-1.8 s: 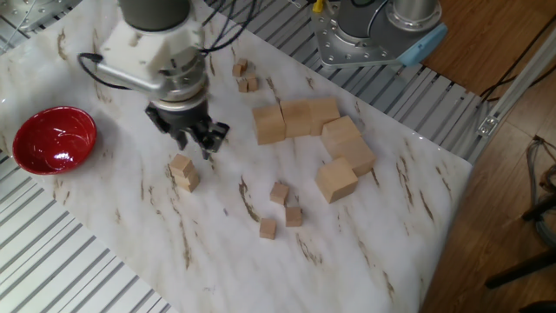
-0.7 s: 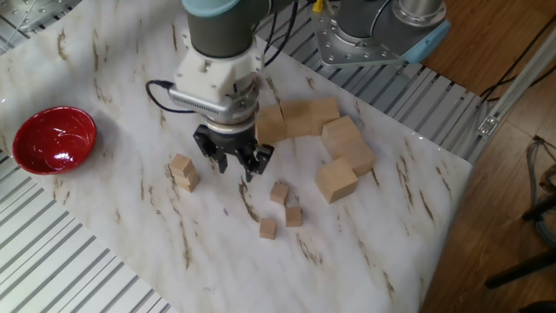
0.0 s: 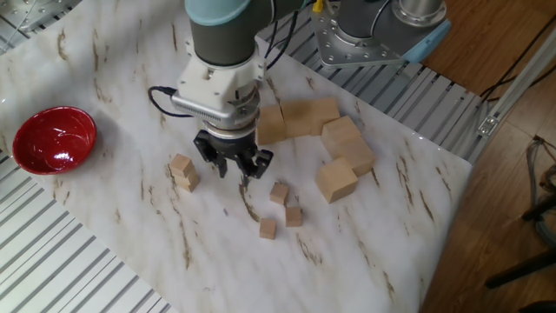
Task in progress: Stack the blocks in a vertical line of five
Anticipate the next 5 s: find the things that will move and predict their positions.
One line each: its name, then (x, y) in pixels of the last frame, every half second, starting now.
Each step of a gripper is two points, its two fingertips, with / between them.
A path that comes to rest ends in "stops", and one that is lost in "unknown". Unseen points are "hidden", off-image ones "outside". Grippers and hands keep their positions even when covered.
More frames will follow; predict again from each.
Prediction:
gripper: (249, 182)/(226, 174) (241, 173)/(218, 167) (252, 175)/(228, 171) (255, 175)/(232, 173) (263, 178)/(240, 176) (288, 189)/(267, 186) (296, 189)/(274, 186) stops

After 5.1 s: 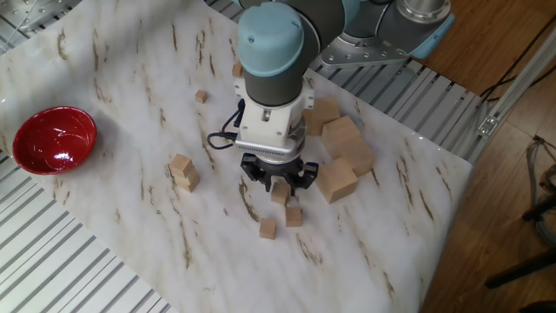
small wooden cube: (280, 193) (280, 193) (280, 193) (280, 193) (280, 193) (280, 193) (280, 193) (279, 193) (278, 194) (274, 193) (260, 184)
gripper: (295, 192)/(272, 188) (293, 193)/(270, 189) (290, 193)/(267, 189) (291, 195)/(268, 191) (292, 193)/(267, 189) (292, 192)/(267, 188) (295, 194)/(271, 190) (294, 195)/(271, 192) (289, 198)/(272, 195) (283, 199)/(272, 197) (269, 190)/(258, 188)

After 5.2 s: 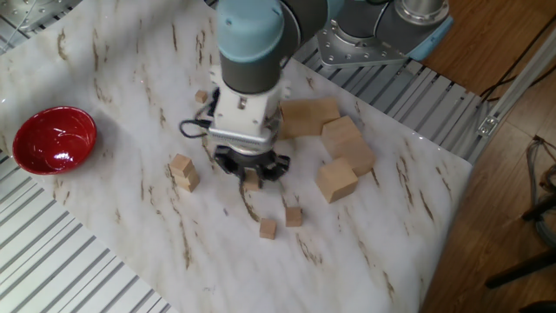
small wooden cube: (252, 179) (229, 163) (231, 163) (226, 166) (222, 163) (217, 157) (210, 148) (201, 135) (193, 128) (188, 132) (184, 136)
gripper: (261, 185)/(250, 183) (236, 168)/(224, 167) (239, 166)/(224, 165) (238, 169)/(224, 167) (229, 174)/(216, 171) (229, 168)/(216, 165) (219, 145)/(205, 143) (206, 127)/(192, 125) (202, 131)/(188, 130) (198, 135)/(184, 133) (194, 138)/(180, 136)

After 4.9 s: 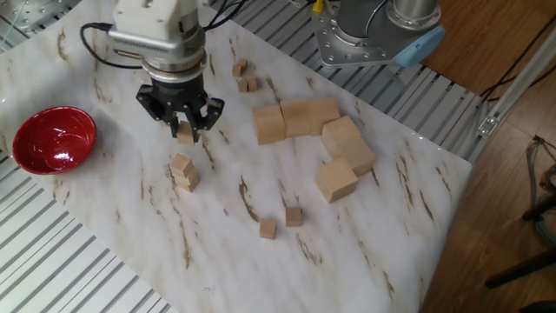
small wooden cube: (185, 134) (179, 143) (178, 151) (176, 155) stops
gripper: (195, 137)/(181, 134) (188, 146)/(175, 143) (186, 153)/(174, 150) (184, 158)/(173, 154) (181, 159)/(170, 156) (182, 161)/(171, 157) (182, 162)/(172, 158) (182, 161)/(172, 157) (183, 161)/(173, 157) stops

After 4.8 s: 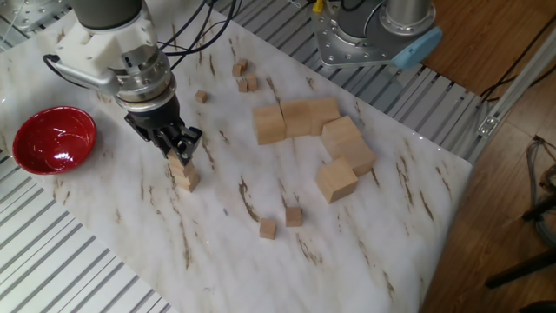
gripper: (186, 161)/(172, 156) (189, 160)/(171, 154) (191, 158)/(170, 152) (193, 157)/(170, 150) (194, 152)/(164, 146) (196, 145)/(165, 138) (212, 147)/(180, 139) (244, 167)/(213, 158) (256, 177)/(230, 169) (262, 170)/(235, 164) (265, 164)/(236, 163)

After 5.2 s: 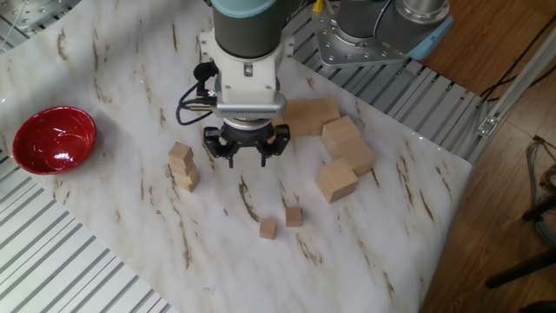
gripper: (263, 161)/(233, 162) (252, 158)/(222, 160) (264, 169)/(234, 169) (281, 183)/(252, 180) (287, 190)/(256, 188) (291, 194)/(260, 192) (282, 211)/(254, 208) (278, 223)/(253, 219) (275, 231)/(251, 225) (274, 240)/(250, 233) (274, 240)/(249, 234)

